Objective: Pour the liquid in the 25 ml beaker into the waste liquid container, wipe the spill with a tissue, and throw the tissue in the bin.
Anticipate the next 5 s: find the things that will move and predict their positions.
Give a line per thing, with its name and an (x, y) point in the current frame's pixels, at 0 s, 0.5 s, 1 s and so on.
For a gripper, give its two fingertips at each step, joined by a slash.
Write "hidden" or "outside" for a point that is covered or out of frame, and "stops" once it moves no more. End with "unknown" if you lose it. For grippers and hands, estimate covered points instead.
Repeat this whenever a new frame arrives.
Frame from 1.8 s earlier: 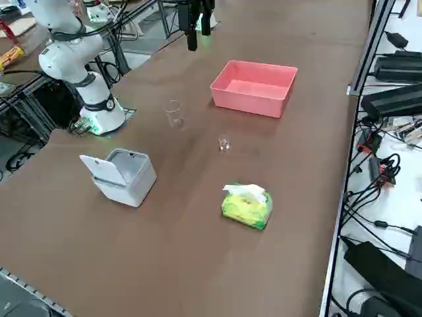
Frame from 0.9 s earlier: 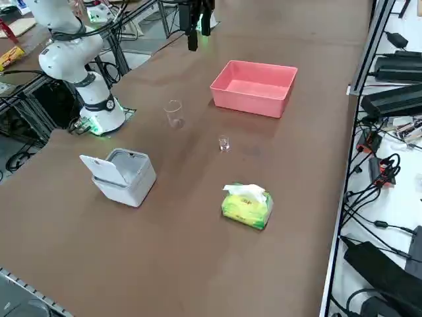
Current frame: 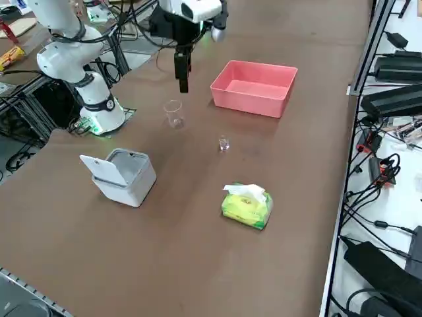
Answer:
gripper: (184, 93)/(187, 72) (191, 107)/(182, 84) (204, 112)/(185, 92) (212, 113)/(189, 101) (217, 113)/(194, 106) (215, 122)/(193, 116) (216, 128)/(194, 123) (216, 132)/(194, 129) (216, 136)/(194, 132) (218, 140)/(197, 136) (223, 142)/(202, 138)

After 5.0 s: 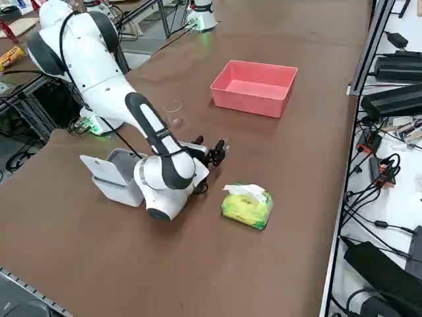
gripper: (223, 142)/(202, 138) (227, 141)/(206, 137) (230, 142)/(209, 138) (231, 143)/(210, 139) (232, 143)/(210, 140) (233, 142)/(212, 138) (234, 142)/(213, 139) stops

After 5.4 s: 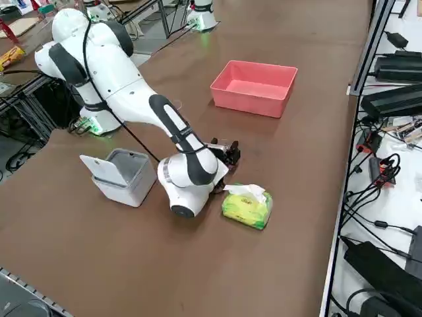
small glass beaker: (224, 143) (225, 143) (225, 143) (226, 143) (226, 142) (227, 142) (228, 142) (230, 140) (231, 137) (232, 135) hidden
gripper: (237, 143)/(216, 140) (239, 142)/(218, 139) (241, 140)/(220, 137) (239, 139)/(222, 137) (237, 138)/(225, 137) (236, 138)/(226, 137) (237, 139)/(226, 137) (239, 138)/(228, 137) (240, 136)/(230, 135) stops

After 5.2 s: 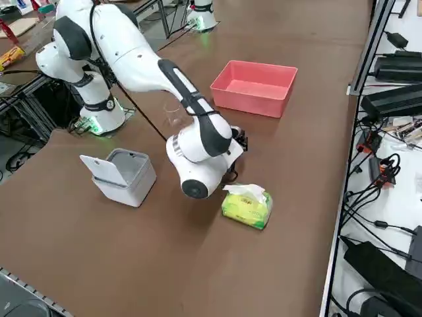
gripper: (242, 133)/(230, 132) (241, 132)/(230, 131) (242, 131)/(231, 129) (244, 129)/(232, 127) (244, 130)/(232, 129) (244, 131)/(233, 129) (246, 129)/(235, 127) (247, 130)/(235, 127) (247, 129)/(236, 126) (248, 127)/(237, 124) (249, 124)/(238, 121)

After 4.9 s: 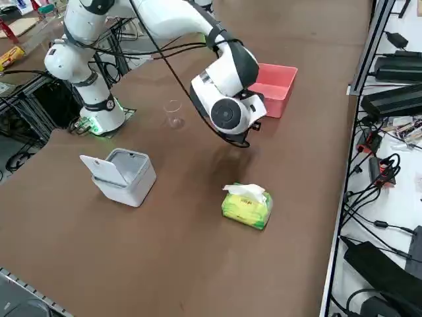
gripper: (249, 125)/(238, 122) (249, 123)/(238, 120) (250, 122)/(239, 118) (250, 119)/(240, 115) (252, 119)/(241, 115) (252, 118)/(242, 114) (253, 117)/(242, 113) (254, 115)/(243, 111) (255, 112)/(244, 108) (256, 107)/(246, 103) (258, 99)/(248, 95)

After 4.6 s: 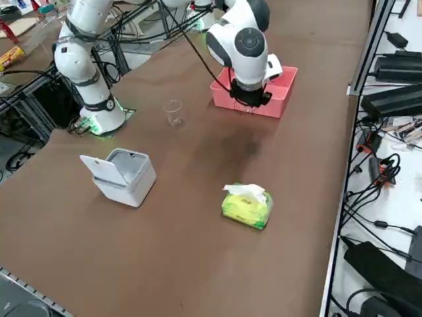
small glass beaker: (248, 108) (249, 101) (250, 94) (251, 90) (252, 86) (253, 83) (253, 81) (254, 80) stops
gripper: (257, 105)/(246, 101) (258, 97)/(248, 93) (259, 92)/(249, 88) (259, 92)/(249, 87) (258, 90)/(249, 85) (261, 85)/(251, 80) (262, 83)/(252, 77) stops

